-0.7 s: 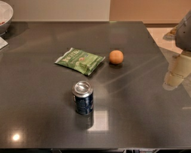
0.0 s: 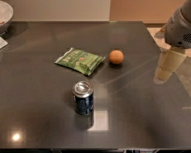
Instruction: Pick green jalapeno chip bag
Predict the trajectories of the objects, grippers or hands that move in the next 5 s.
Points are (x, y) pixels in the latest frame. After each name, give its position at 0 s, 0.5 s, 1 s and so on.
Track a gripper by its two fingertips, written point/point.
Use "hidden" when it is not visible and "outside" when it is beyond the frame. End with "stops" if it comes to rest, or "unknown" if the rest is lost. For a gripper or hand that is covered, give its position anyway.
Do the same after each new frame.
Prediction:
green jalapeno chip bag: (80, 61) (80, 61) (80, 61) (80, 61) (80, 61) (80, 61) (80, 61) (80, 61) (80, 60) (80, 59) (80, 53)
robot gripper: (158, 82)/(156, 36) (138, 74)/(138, 35) (117, 66)/(119, 34) (98, 61)/(102, 35) (86, 65)/(90, 39) (78, 69)/(82, 45) (77, 72)/(82, 49) (78, 73)/(83, 52) (80, 69)/(83, 56) (81, 65)/(83, 59) (83, 60)/(84, 54)

